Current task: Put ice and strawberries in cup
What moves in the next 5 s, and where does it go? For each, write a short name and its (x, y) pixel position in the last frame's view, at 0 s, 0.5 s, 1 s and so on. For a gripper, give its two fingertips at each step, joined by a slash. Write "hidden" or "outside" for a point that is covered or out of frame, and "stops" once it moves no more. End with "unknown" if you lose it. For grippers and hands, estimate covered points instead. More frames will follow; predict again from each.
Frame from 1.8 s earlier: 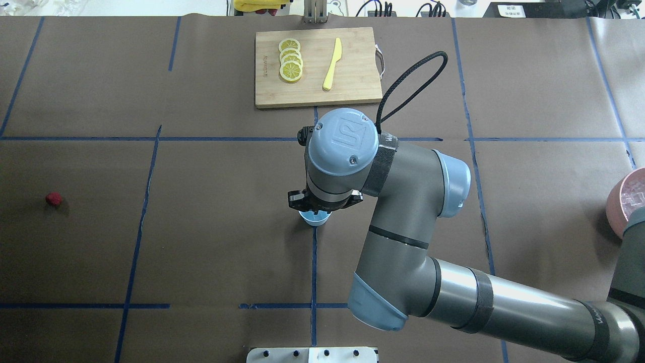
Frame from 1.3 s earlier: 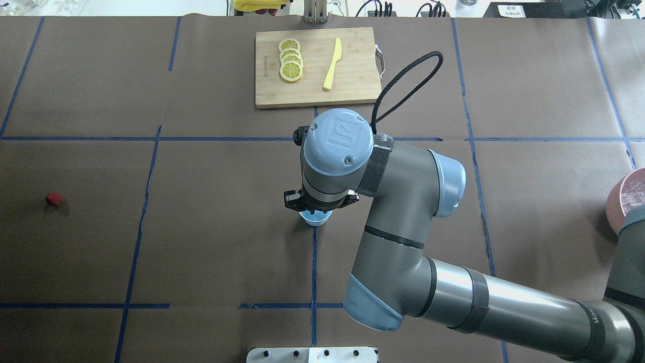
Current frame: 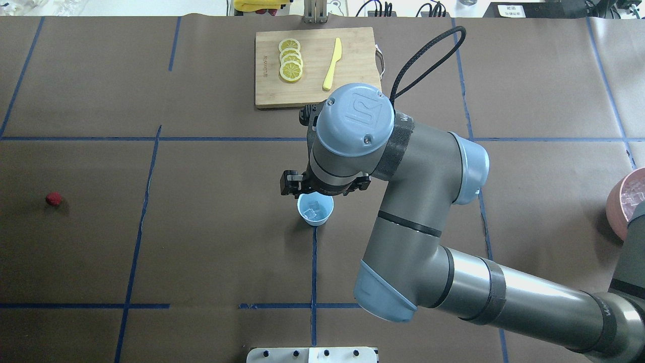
red strawberry: (53, 200) (53, 200) (53, 200) (53, 200) (53, 200) (53, 200) (53, 200) (53, 200) (53, 200) (64, 192) (91, 180)
robot's left gripper: outside outside outside/(25, 176) (33, 191)/(70, 188) (43, 194)/(79, 191) (37, 197)/(74, 194) (36, 199)/(72, 197) (40, 199)/(71, 197) (50, 198)/(65, 197) (54, 196)/(67, 195) (85, 174)/(100, 172)
robot's right gripper: (298, 193)/(342, 190) (318, 174)/(363, 174) (400, 141)/(446, 137) (502, 112)/(545, 104) (567, 104)/(610, 93) (583, 104)/(626, 92) (584, 104)/(627, 92) (584, 103)/(628, 92) (585, 103)/(628, 92) (592, 103)/(636, 91) (622, 106)/outside

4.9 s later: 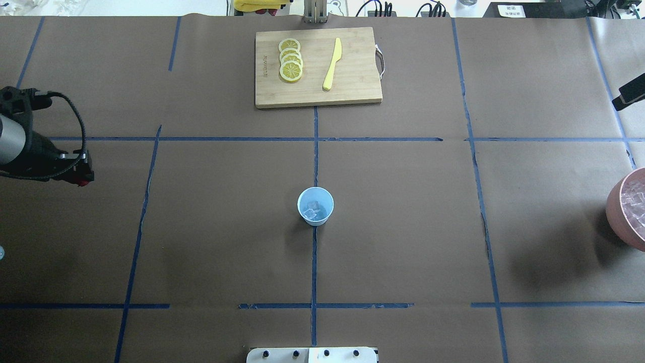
red strawberry: (82, 180) (163, 174) (219, 185) (272, 198) (312, 207) (318, 210) stops
robot's left gripper: (79, 179)/(93, 176) (158, 172)/(173, 168) (249, 187)/(263, 182) (285, 205)/(299, 201) (306, 208)/(320, 205) (308, 210)/(324, 206) (294, 209)/(334, 200) (244, 184)/(286, 179) (153, 151)/(199, 153) (45, 122)/(91, 129) outside
robot's right gripper: (617, 106)/outside outside outside outside outside outside outside outside stops

